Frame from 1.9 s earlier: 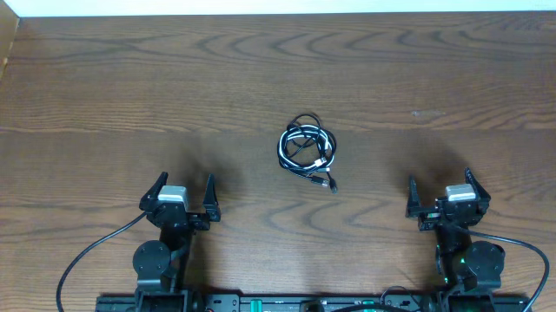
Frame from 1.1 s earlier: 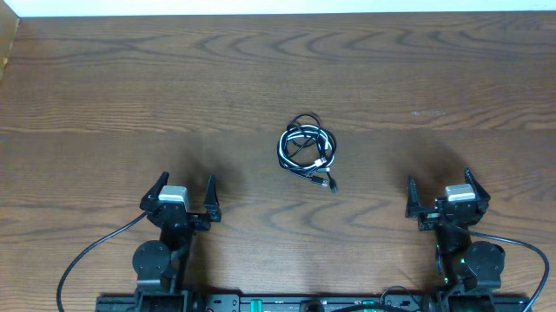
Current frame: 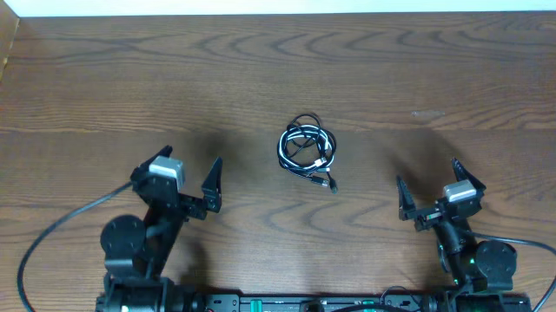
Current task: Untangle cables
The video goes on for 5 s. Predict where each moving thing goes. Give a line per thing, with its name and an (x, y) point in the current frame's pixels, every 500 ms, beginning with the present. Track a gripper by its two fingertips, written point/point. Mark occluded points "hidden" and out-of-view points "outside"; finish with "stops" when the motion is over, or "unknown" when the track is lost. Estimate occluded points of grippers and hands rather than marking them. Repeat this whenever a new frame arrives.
robot's left gripper: (175, 147)/(221, 158) (189, 129)/(230, 138) (188, 109)/(229, 113) (190, 93)/(230, 92) (191, 85)/(231, 84) (215, 101)/(253, 97) (250, 114)/(280, 110) (265, 138)/(288, 134) (269, 141)/(284, 139) (279, 145)/(280, 145) (285, 146)/(289, 145)
robot's right gripper: (399, 176)/(449, 160) (396, 153)/(444, 136) (396, 117)/(440, 103) (397, 96)/(437, 91) (394, 94)/(432, 92) (394, 97)/(431, 97) stops

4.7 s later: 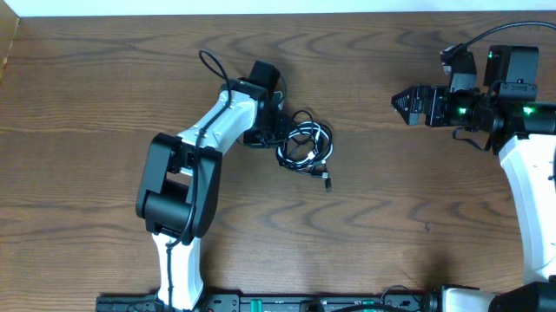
black cable: (305, 147) (314, 149) (317, 146) (310, 137) (286, 121) (287, 124) (282, 133) (282, 133) (281, 133) (293, 133) (299, 139)
white cable: (305, 146) (314, 146) (317, 143) (311, 135) (288, 119) (291, 122) (287, 130) (286, 130) (285, 131) (296, 131) (302, 137)
robot's left gripper: (281, 145)/(283, 145) (284, 147)/(291, 146) (292, 144)/(297, 143) (298, 138)/(299, 138) (302, 96)/(303, 95) (308, 98)/(309, 98) (308, 98)/(309, 98) (279, 108)/(285, 107) (277, 116)/(285, 114) (278, 110)/(288, 107) (286, 97)/(304, 93)
robot's right gripper: (394, 99)/(431, 100) (394, 100)/(431, 100) (394, 100)/(431, 100) (391, 94)/(428, 95) (358, 91)/(391, 90) (334, 88)/(361, 89) (320, 92)/(342, 92) (307, 101)/(330, 103) (299, 114)/(314, 116) (307, 119)/(307, 119) (316, 124)/(316, 124)

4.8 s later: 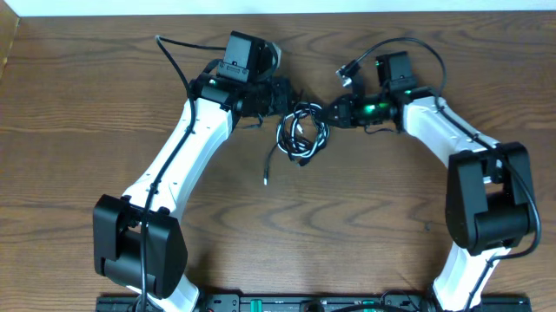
black cable: (300, 133) (299, 145) (297, 150) (291, 157) (295, 154) (309, 146) (307, 127) (291, 119) (303, 114) (314, 109) (315, 115)
white cable: (303, 131) (301, 144) (299, 148) (293, 156) (297, 153) (312, 144) (314, 124) (309, 120) (318, 110) (327, 99) (328, 111)
robot's left gripper: (281, 100)/(298, 97) (288, 106)/(305, 101) (291, 117)/(307, 110) (298, 122)/(309, 117) (306, 120)/(307, 119) (306, 114)/(308, 114) (294, 86)/(295, 86) (251, 51)/(252, 51) (248, 69)/(250, 68) (261, 114)/(273, 109) (257, 118)/(283, 107)
robot's right gripper: (317, 117)/(317, 117) (311, 131)/(311, 131) (312, 133)/(312, 133) (305, 140)/(305, 140) (312, 135)/(312, 135) (333, 133)/(333, 133) (340, 132)/(340, 132) (331, 123)/(331, 123) (356, 101)/(356, 101) (354, 101)/(354, 101) (352, 117)/(352, 117)

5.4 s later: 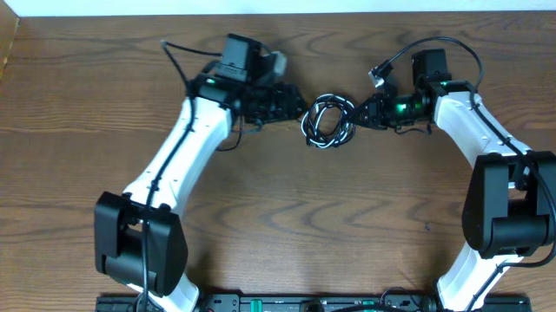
black cable: (316, 120) (316, 112) (314, 111) (314, 109) (317, 107) (321, 104) (320, 90) (314, 78) (292, 83) (306, 99) (323, 104)
white cable: (328, 120) (326, 114) (327, 113) (329, 112) (332, 108) (333, 106) (325, 92) (313, 81) (294, 82) (309, 91) (329, 96)
robot's left gripper: (284, 111)/(306, 107) (313, 109)/(333, 110) (325, 112)/(344, 115) (330, 115)/(346, 117) (338, 110)/(348, 112) (342, 106)/(343, 106) (328, 96)/(329, 96) (294, 8)/(295, 8) (282, 9)/(283, 9) (310, 47)/(311, 46) (317, 51)/(318, 50)
robot's right gripper: (347, 118)/(347, 118) (345, 111)/(345, 111) (344, 111)/(344, 111) (346, 110)/(346, 110) (349, 106)/(349, 106) (349, 110)/(349, 110) (368, 125)/(368, 125) (381, 127)/(381, 127) (356, 119)/(364, 120) (336, 98)/(358, 88) (311, 92)/(330, 92)

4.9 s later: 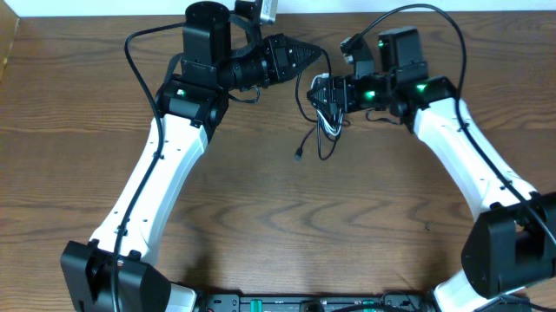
black cable: (322, 112) (336, 99) (370, 104) (372, 106) (352, 105) stops
white cable: (328, 106) (344, 90) (381, 96) (381, 96) (358, 93) stops
robot's left gripper: (317, 51)/(318, 50) (317, 52)/(317, 51) (238, 13)/(239, 13) (253, 58)/(257, 56) (269, 84)/(279, 85) (309, 116)/(317, 118) (314, 111)/(322, 109) (314, 116)/(325, 114) (322, 105)/(337, 116) (328, 104)/(343, 114) (330, 114)/(340, 128)
robot's right gripper: (310, 94)/(332, 91) (331, 92)/(331, 92) (377, 103)/(378, 103) (361, 95)/(362, 95) (346, 95)/(346, 95) stops

